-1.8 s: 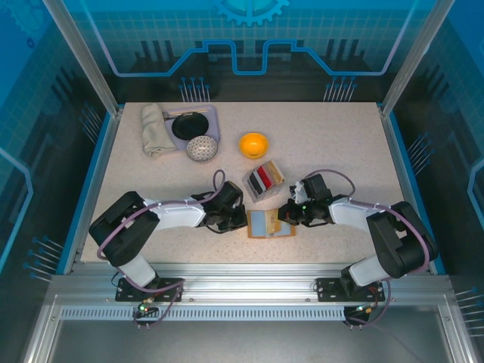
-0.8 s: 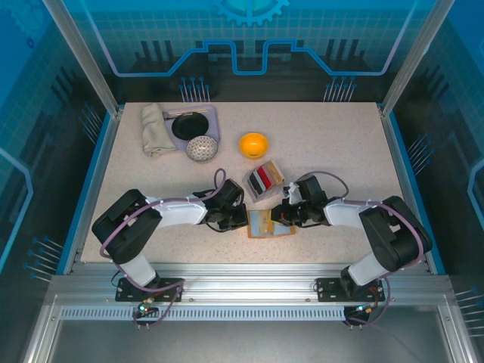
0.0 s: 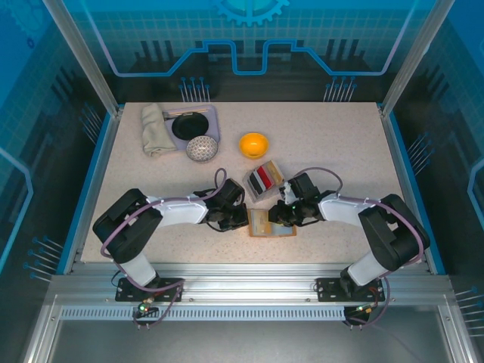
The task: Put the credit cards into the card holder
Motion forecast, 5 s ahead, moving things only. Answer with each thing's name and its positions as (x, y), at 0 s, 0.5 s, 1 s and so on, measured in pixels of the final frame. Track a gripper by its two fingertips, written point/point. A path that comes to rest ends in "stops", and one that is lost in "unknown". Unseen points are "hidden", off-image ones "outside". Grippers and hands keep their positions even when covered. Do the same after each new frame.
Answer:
robot's left gripper: (246, 224)/(246, 224) (246, 224)/(247, 224) (244, 224)/(247, 223) (235, 212)/(243, 209) (230, 207)/(238, 202) (229, 205)/(239, 200) (230, 204)/(239, 199) (232, 199)/(242, 193) (246, 183)/(253, 177) stops
robot's right gripper: (268, 220)/(272, 221) (263, 219)/(265, 220) (268, 188)/(277, 187) (262, 176)/(269, 173) (263, 176)/(270, 172) (263, 176)/(271, 171) stops

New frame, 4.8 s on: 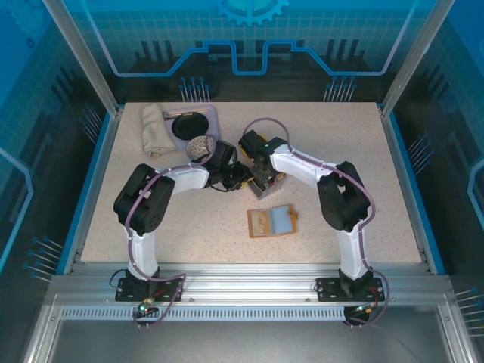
red credit card: (266, 177) (266, 177) (266, 177) (266, 177) (267, 176) (268, 173) (269, 168) (271, 162) (270, 164) (268, 168) (268, 169)
red credit card: (267, 176) (267, 176) (267, 176) (267, 176) (267, 175) (269, 172) (270, 167) (272, 162) (271, 164) (269, 168) (269, 169)
robot's left gripper: (248, 182)/(252, 178) (248, 182)/(252, 179) (248, 181)/(252, 179) (248, 181)/(251, 179) (249, 181)/(251, 180) (249, 181)/(251, 180) (241, 175)/(249, 173) (240, 165)/(249, 155) (239, 170)/(247, 160) (245, 179)/(253, 171) (246, 185)/(253, 180)
robot's right gripper: (265, 176)/(273, 171) (268, 173)/(274, 169) (269, 172)/(271, 170) (269, 171)/(269, 170) (270, 169)/(270, 169) (272, 170)/(272, 170) (276, 164)/(276, 164) (278, 158)/(278, 158) (275, 162)/(275, 162) (271, 167)/(271, 166) (273, 166)/(273, 166)

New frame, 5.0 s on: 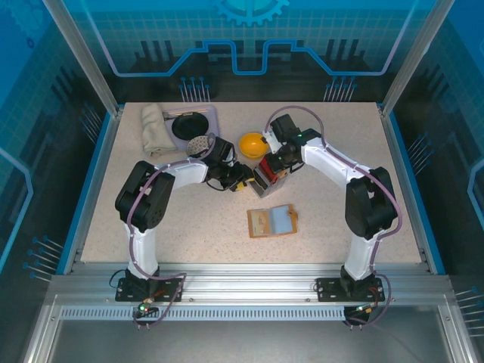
robot's right gripper: (273, 166)/(273, 166) (273, 166)/(273, 166) (270, 171)/(274, 169) (270, 170)/(277, 166) (271, 170)/(278, 166) (267, 175)/(274, 169) (270, 177)/(278, 171) (272, 172)/(278, 168) (270, 175)/(276, 170) (270, 176)/(276, 171) (272, 172)/(276, 169)

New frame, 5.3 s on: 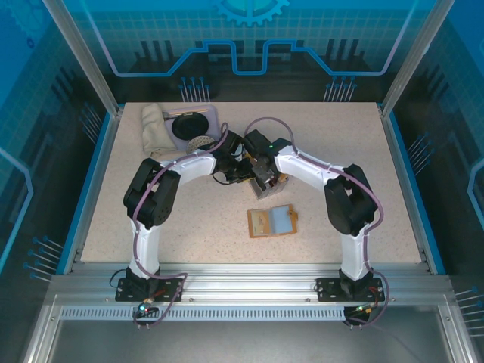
red credit card: (268, 177) (270, 172) (281, 157) (275, 150) (276, 149) (276, 147) (276, 146) (277, 146) (277, 145) (278, 138) (278, 141)
red credit card: (269, 176) (270, 172) (281, 157) (275, 150) (276, 149) (277, 147) (278, 146) (280, 146) (281, 145) (280, 138) (280, 140)
robot's left gripper: (251, 179)/(253, 178) (249, 180)/(254, 178) (247, 168)/(259, 158) (268, 157)/(272, 150) (272, 151)/(272, 151) (273, 148)/(273, 145) (274, 146)/(274, 143) (274, 146)/(275, 144) stops
robot's right gripper: (272, 170)/(272, 170) (276, 166)/(276, 166) (287, 156)/(287, 156) (281, 151)/(281, 151) (281, 151)/(284, 154) (279, 151)/(280, 152) (281, 150)/(282, 152) (283, 149)/(285, 152) (285, 149)/(287, 151) (288, 151)/(289, 152) (290, 147)/(296, 153)

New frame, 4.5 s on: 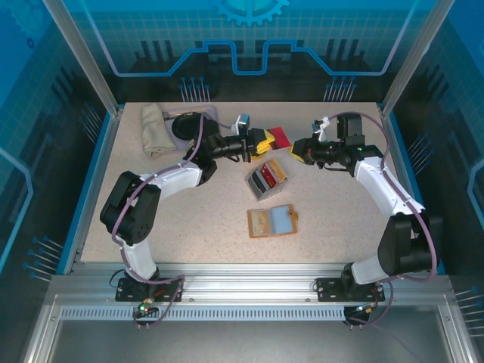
red credit card: (278, 138) (278, 141) (277, 142) (276, 143) (276, 145) (275, 147) (275, 148) (274, 148) (271, 151) (259, 160) (247, 169)
red credit card: (280, 138) (280, 140) (279, 141) (278, 143) (278, 144) (277, 146) (277, 148) (279, 148) (281, 150) (275, 161) (268, 172)
robot's left gripper: (274, 141)/(274, 138) (273, 142)/(273, 142) (270, 141)/(270, 141) (271, 145)/(271, 145) (271, 146)/(271, 146) (272, 148)/(273, 143) (272, 148)/(273, 145) (272, 148)/(273, 144) (270, 150)/(270, 150) (250, 158)/(250, 158) (243, 168)/(243, 168)
robot's right gripper: (288, 151)/(289, 152) (290, 147)/(296, 153) (289, 143)/(295, 150) (285, 136)/(291, 143) (276, 145)/(279, 149) (275, 147)/(277, 149) (276, 149)/(278, 151) (279, 149)/(282, 152) (283, 151)/(284, 152) (282, 158)/(282, 159) (269, 171)/(270, 171)

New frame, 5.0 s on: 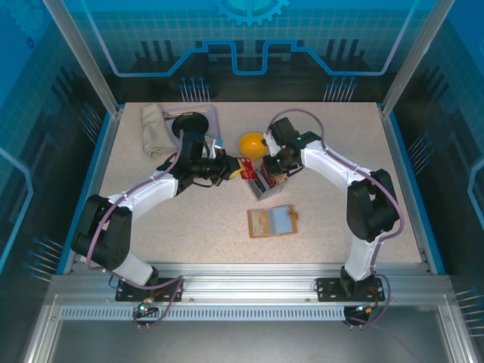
red credit card: (247, 169) (254, 191) (261, 213) (263, 220) (267, 220) (269, 220) (272, 220) (276, 219) (276, 219) (280, 219) (281, 220)
robot's left gripper: (243, 168)/(243, 168) (242, 175)/(242, 175) (259, 212)/(260, 212) (262, 220)/(262, 219) (267, 219)/(267, 219) (267, 217)/(267, 217) (271, 221)/(272, 220) (274, 219)/(275, 219) (274, 218)/(274, 218) (277, 220)/(279, 218) (275, 220)/(276, 220)
robot's right gripper: (269, 171)/(270, 171) (269, 173)/(275, 171) (282, 199)/(299, 196) (282, 213)/(299, 213) (290, 217)/(299, 218) stops

